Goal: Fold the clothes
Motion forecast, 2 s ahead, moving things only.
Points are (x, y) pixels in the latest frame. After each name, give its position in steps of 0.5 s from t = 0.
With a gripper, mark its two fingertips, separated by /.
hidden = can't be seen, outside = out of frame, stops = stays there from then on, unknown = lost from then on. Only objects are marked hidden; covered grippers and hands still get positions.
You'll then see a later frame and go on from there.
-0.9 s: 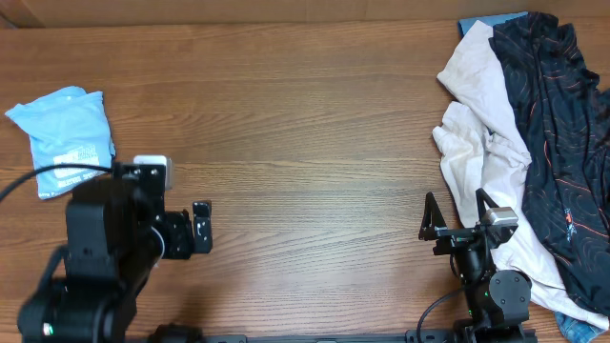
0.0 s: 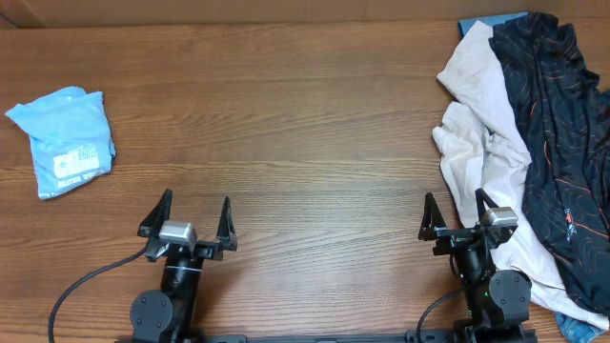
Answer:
robot's left gripper: (170, 190)/(224, 195) (178, 199)/(229, 205) stops

